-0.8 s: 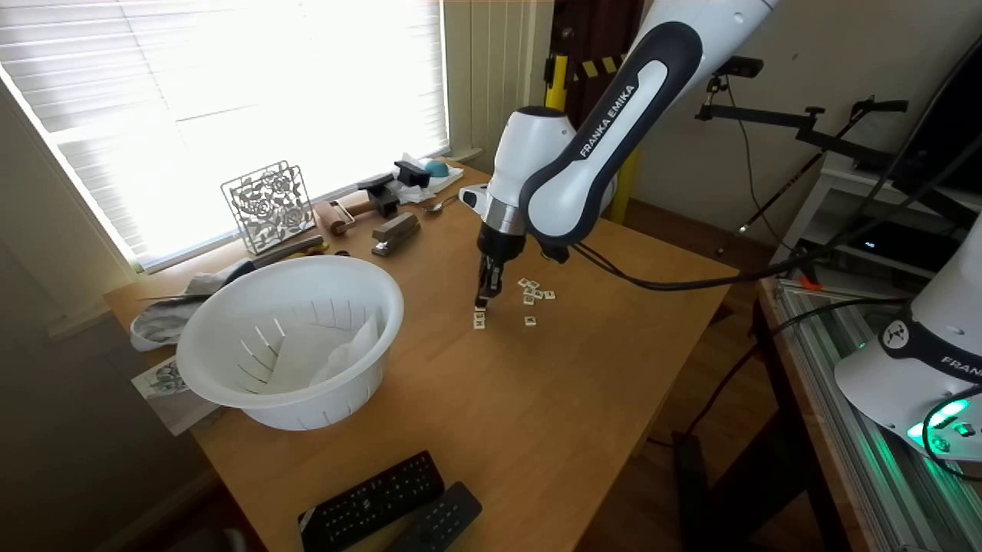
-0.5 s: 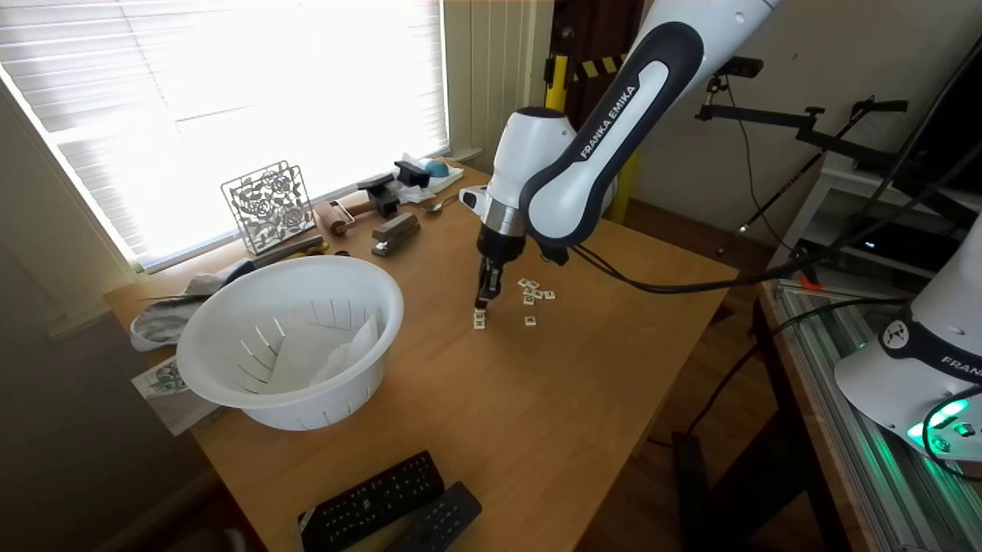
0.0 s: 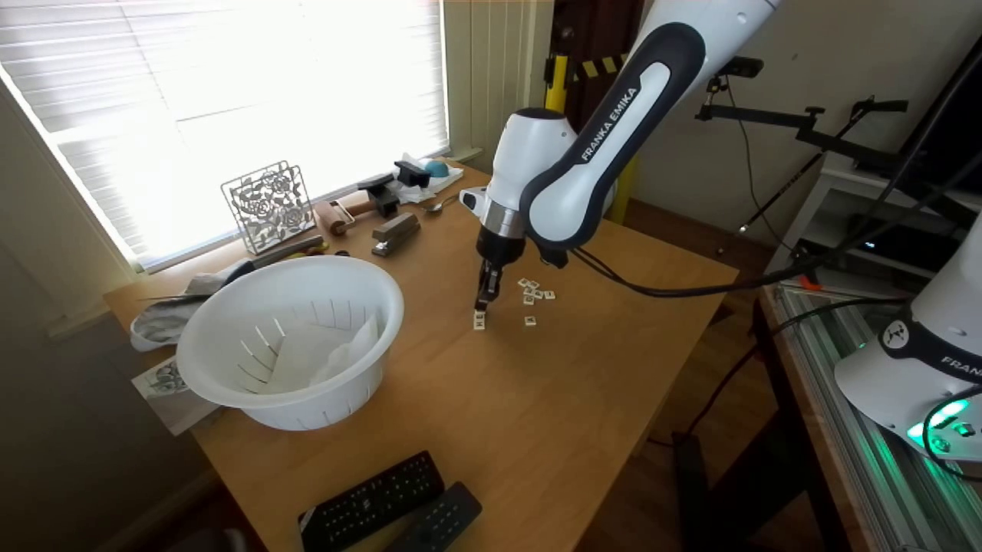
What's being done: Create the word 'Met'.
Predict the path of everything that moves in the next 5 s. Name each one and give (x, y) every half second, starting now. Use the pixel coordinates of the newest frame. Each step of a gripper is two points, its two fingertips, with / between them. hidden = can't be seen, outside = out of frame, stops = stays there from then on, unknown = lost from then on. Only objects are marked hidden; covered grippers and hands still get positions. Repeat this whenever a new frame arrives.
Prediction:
gripper: (480, 308)/(480, 308) (480, 308)/(480, 308) (479, 311)/(479, 311) (478, 311)/(478, 312) (477, 309)/(477, 310) (477, 309)/(477, 309) (481, 301)/(481, 315) (486, 285)/(485, 316) (493, 280)/(492, 311) (495, 275)/(494, 307) (499, 272)/(499, 304)

